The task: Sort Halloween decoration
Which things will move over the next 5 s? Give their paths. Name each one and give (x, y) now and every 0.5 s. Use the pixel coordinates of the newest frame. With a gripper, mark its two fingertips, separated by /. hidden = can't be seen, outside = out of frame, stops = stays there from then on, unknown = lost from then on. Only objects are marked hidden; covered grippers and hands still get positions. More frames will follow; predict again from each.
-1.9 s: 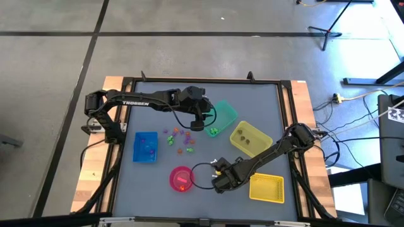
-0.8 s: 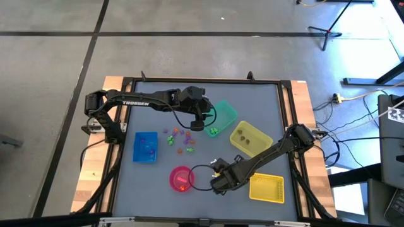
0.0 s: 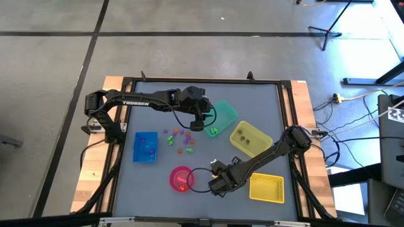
robot's left gripper: (213, 110)/(212, 116) (213, 110)/(212, 116) (213, 110)/(212, 116) (213, 110)/(212, 116) (213, 110)/(212, 116) (210, 106)/(210, 112) (211, 111)/(210, 117) (212, 121)/(211, 127) (213, 128)/(211, 135) (212, 131)/(211, 137) (200, 139)/(199, 145)
robot's right gripper: (224, 179)/(228, 174) (225, 180)/(229, 175) (225, 180)/(228, 175) (226, 179)/(227, 177) (226, 178)/(227, 178) (228, 176)/(228, 176) (236, 174)/(237, 173) (257, 182)/(258, 182) (262, 188)/(262, 187) (261, 190)/(264, 184) (253, 193)/(256, 186)

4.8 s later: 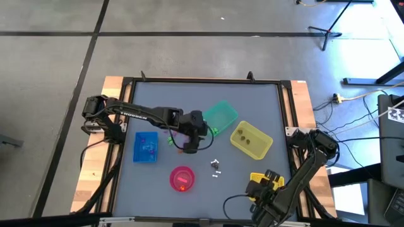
robot's left gripper: (205, 134)/(204, 140) (193, 147)/(192, 153) (180, 146)/(179, 152) (181, 149)/(180, 154) (181, 149)/(180, 154) (182, 149)/(181, 155) (182, 149)/(180, 155) (182, 149)/(181, 155) (182, 150)/(181, 154) (182, 150)/(181, 154) (186, 150)/(185, 153)
robot's right gripper: (256, 191)/(259, 184) (251, 196)/(254, 190) (250, 198)/(253, 191) (249, 197)/(252, 191) stops

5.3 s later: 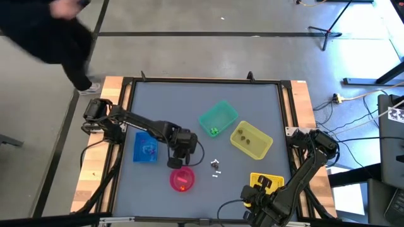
robot's left gripper: (187, 154)/(186, 157) (181, 170)/(180, 174) (181, 172)/(178, 177) (182, 168)/(178, 176) (187, 150)/(184, 158) (189, 130)/(187, 138) (188, 126)/(183, 133) (187, 129)/(182, 135) stops

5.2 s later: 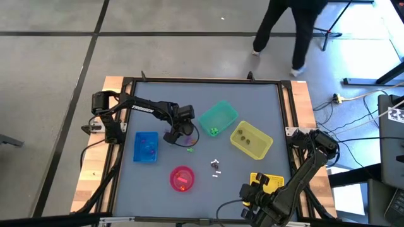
robot's left gripper: (186, 130)/(182, 136) (185, 130)/(182, 135) (185, 130)/(182, 135) (185, 131)/(182, 134) (184, 132)/(183, 134) (184, 133)/(184, 133) (186, 129)/(186, 129) (182, 111)/(182, 112) (183, 114)/(183, 115) (180, 115)/(180, 120) (180, 124)/(181, 128)

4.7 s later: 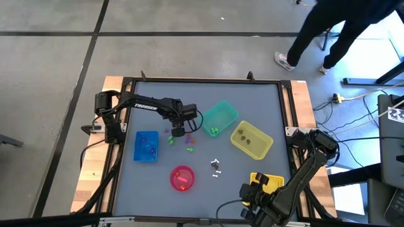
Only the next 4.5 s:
robot's left gripper: (180, 118)/(180, 123) (180, 124)/(181, 129) (182, 130)/(182, 134) (184, 133)/(181, 137) (186, 132)/(183, 136) (185, 133)/(182, 137) (184, 134)/(181, 137) (183, 135)/(182, 137) (185, 137)/(184, 139) (188, 141)/(187, 143)

